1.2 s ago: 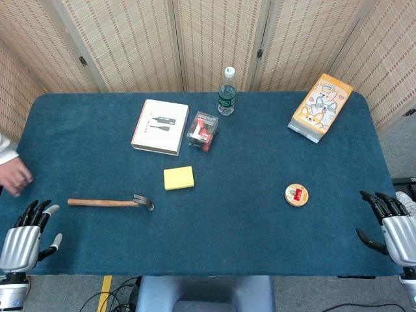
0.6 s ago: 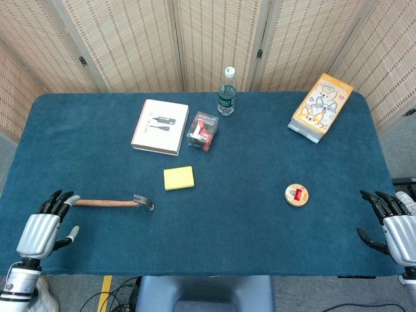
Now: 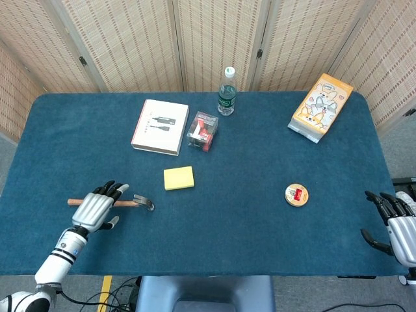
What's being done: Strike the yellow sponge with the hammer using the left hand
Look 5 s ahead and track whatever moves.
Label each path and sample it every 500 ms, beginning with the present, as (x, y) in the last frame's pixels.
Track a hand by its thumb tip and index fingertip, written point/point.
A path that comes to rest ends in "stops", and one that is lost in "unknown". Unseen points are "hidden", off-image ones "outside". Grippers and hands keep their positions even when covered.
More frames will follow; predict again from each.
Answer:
claw hammer with wooden handle: (112, 203) (112, 203) (112, 203) (112, 203) (112, 204) (109, 203) (107, 194) (118, 182) (129, 179) (132, 180) (133, 181)
left robot hand: (118, 218)/(127, 186) (125, 218)/(135, 189) (124, 212)/(133, 192) (123, 209)/(130, 196) (122, 209)/(127, 197) (122, 207)/(126, 196) (123, 198)/(127, 188) (133, 185)/(138, 176) (145, 182)/(149, 173) stops

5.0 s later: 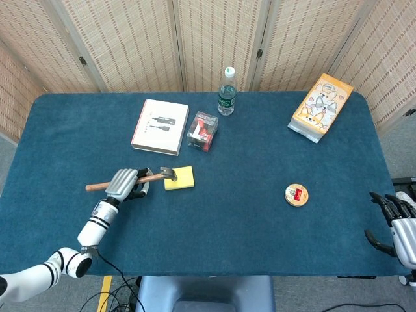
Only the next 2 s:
claw hammer with wooden handle: (133, 181) (125, 184) (112, 195) (110, 205) (113, 201)
left robot hand: (148, 182)/(152, 174) (141, 186)/(144, 178) (127, 198)/(132, 190) (115, 213)/(118, 195) (98, 213)/(96, 176)

